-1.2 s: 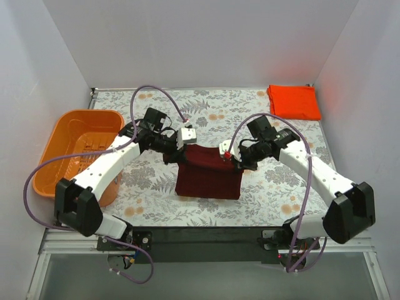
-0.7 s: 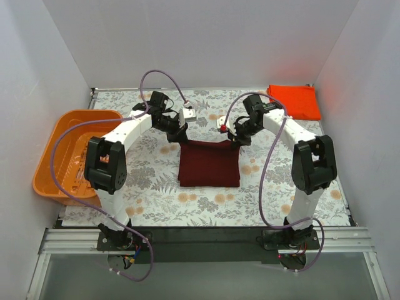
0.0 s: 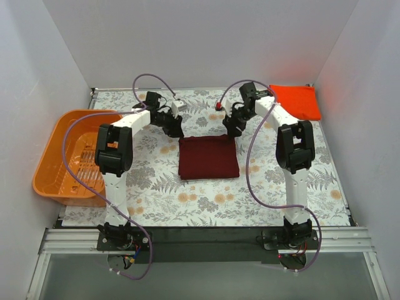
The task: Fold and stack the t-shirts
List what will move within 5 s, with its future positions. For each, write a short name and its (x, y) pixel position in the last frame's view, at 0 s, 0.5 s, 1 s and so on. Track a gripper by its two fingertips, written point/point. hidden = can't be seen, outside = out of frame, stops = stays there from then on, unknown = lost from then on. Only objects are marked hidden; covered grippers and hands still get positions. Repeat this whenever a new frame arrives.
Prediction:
dark red t-shirt: (208, 157) (208, 157) (207, 152) (207, 150) (207, 150) (207, 150) (209, 149) (211, 151) (212, 150) (220, 136) (244, 108)
robot's left gripper: (182, 133)/(184, 136) (186, 126)/(190, 128) (190, 140)/(193, 138) (199, 127)/(205, 132) (222, 167)/(223, 179) (231, 166)/(231, 168) (236, 158)/(236, 160) (236, 161)/(236, 163) (237, 158)/(237, 160) (220, 152)/(227, 164) (194, 164)/(203, 174)
robot's right gripper: (228, 137)/(230, 130) (228, 134)/(230, 132) (220, 137)/(222, 137) (227, 122)/(234, 121) (248, 147)/(258, 150) (251, 148)/(259, 154) (241, 147)/(246, 156) (231, 145)/(234, 152) (227, 146)/(228, 147) (233, 124)/(233, 124) (261, 90)/(261, 90)

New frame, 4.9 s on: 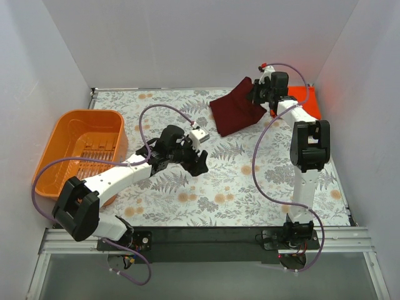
dark red t-shirt: (238, 110) (259, 103) (267, 96) (272, 90) (275, 85) (277, 84) (283, 85) (288, 88) (291, 91) (297, 99) (300, 103)
robot's left gripper: (200, 159)/(208, 170) (194, 166)/(203, 176) (194, 167)/(203, 177) (194, 167)/(203, 177) (193, 167)/(202, 177) (193, 167)/(202, 177) (196, 165)/(204, 175) (196, 166)/(204, 176) (197, 165)/(206, 175) (198, 166)/(206, 175) (195, 162)/(205, 171)
robot's right gripper: (248, 97)/(248, 97) (267, 91)/(267, 91) (274, 82)/(274, 82) (276, 76)/(276, 76) (278, 71)/(278, 71) (281, 69)/(281, 69) (289, 69)/(289, 69) (296, 74)/(296, 74) (302, 76)/(302, 76) (303, 81)/(315, 73) (303, 77)/(319, 68)

